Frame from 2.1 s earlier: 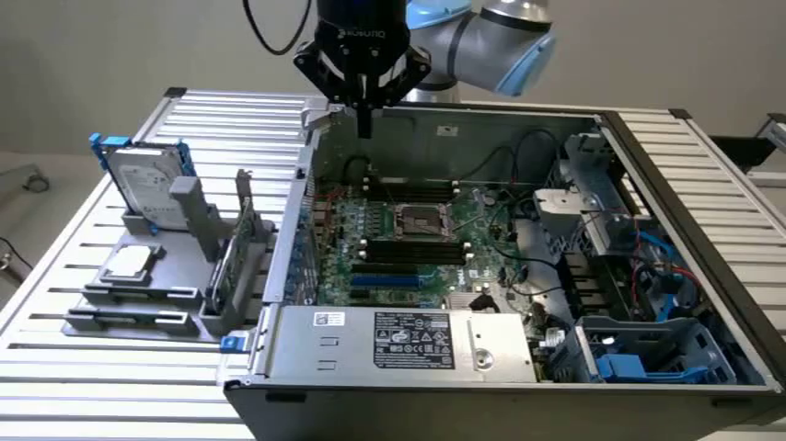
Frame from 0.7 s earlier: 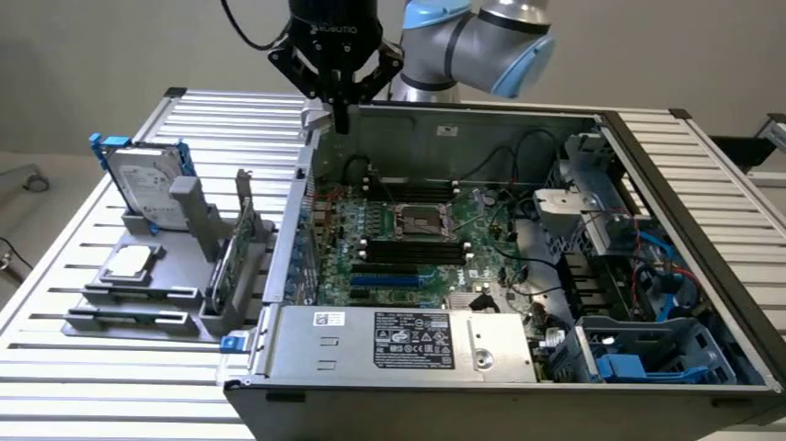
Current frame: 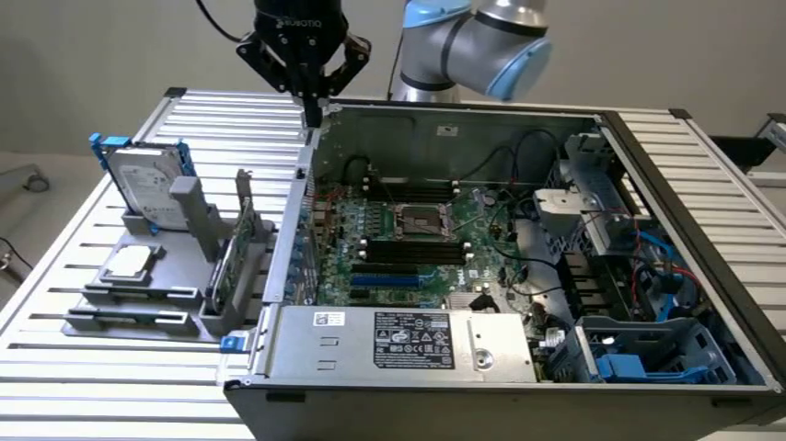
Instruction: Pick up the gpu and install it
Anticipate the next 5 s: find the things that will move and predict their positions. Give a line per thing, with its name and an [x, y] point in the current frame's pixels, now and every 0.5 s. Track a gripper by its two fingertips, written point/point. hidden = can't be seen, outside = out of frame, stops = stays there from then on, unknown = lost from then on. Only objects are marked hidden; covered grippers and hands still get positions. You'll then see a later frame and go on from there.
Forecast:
gripper: [312, 121]/[312, 121] [293, 117]/[293, 117] [275, 114]/[274, 114] [256, 111]/[256, 111] [238, 113]/[237, 113] [225, 115]/[225, 115] [220, 116]/[220, 116] [215, 118]/[215, 118] [213, 120]/[212, 120] [211, 124]/[210, 124] [209, 126]/[209, 126]

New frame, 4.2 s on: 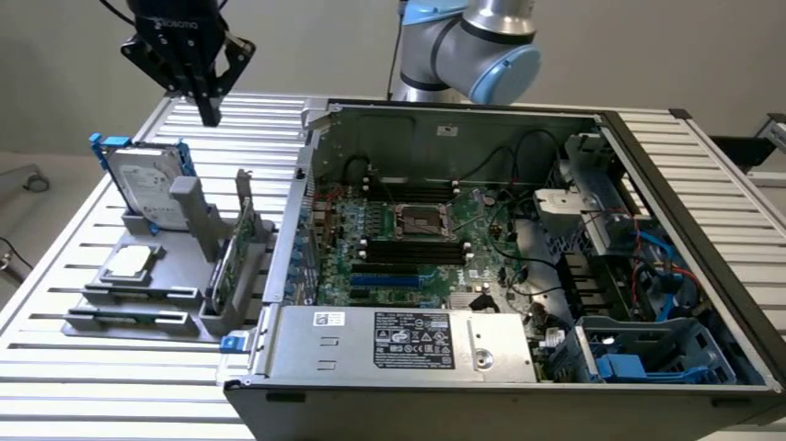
gripper: [212, 121]/[212, 121] [210, 125]/[209, 125] [209, 126]/[209, 126] [209, 126]/[209, 126] [209, 126]/[209, 126] [216, 127]/[203, 126] [222, 130]/[198, 129] [220, 144]/[196, 143] [219, 163]/[187, 161] [216, 182]/[183, 180] [220, 193]/[188, 191]

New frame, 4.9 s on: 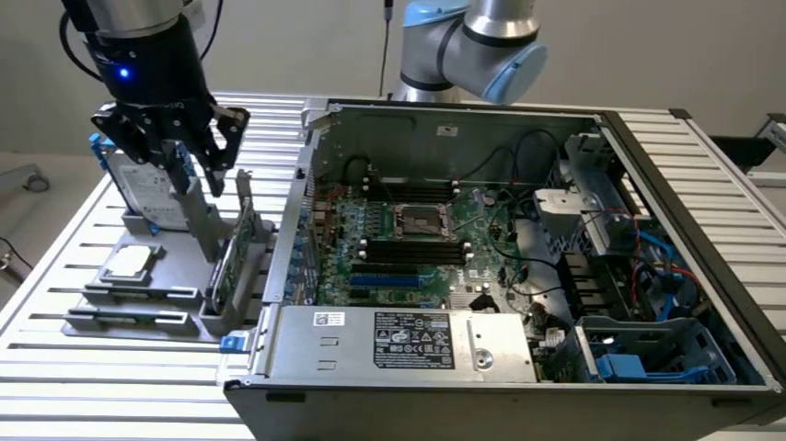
gripper: [218, 191]/[186, 189] [228, 198]/[196, 196] [231, 204]/[200, 202] [233, 209]/[202, 208] [235, 215]/[205, 214] [237, 220]/[206, 219] [237, 225]/[208, 224] [238, 230]/[208, 229] [238, 235]/[210, 234] [239, 240]/[211, 239] [240, 244]/[212, 243]

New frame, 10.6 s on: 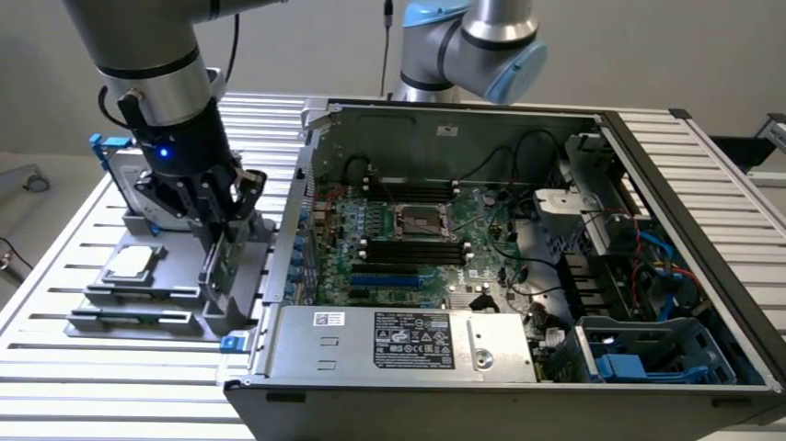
graphics card: [225, 249] [219, 238] [215, 227] [211, 214] [211, 200] [218, 185] [230, 173] [249, 164] [269, 157] [292, 162] [316, 169]
gripper: [231, 236]/[217, 236] [227, 225]/[213, 224] [222, 211]/[207, 211] [217, 197]/[202, 196] [216, 181]/[200, 181] [223, 165]/[206, 165] [236, 148]/[218, 148] [253, 131]/[235, 131] [276, 127]/[257, 127] [301, 130]/[283, 129] [327, 137]/[309, 136]

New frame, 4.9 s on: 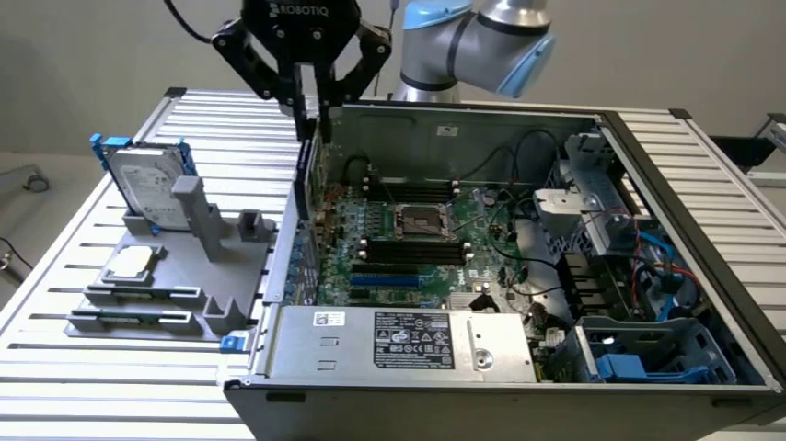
graphics card: [311, 168] [337, 175] [363, 181] [388, 185] [411, 185] [425, 185] [429, 185] stops
gripper: [322, 135]/[304, 134] [347, 144]/[329, 143] [371, 151]/[353, 150] [394, 157]/[377, 156] [416, 159]/[399, 159] [432, 160]/[416, 160] stops

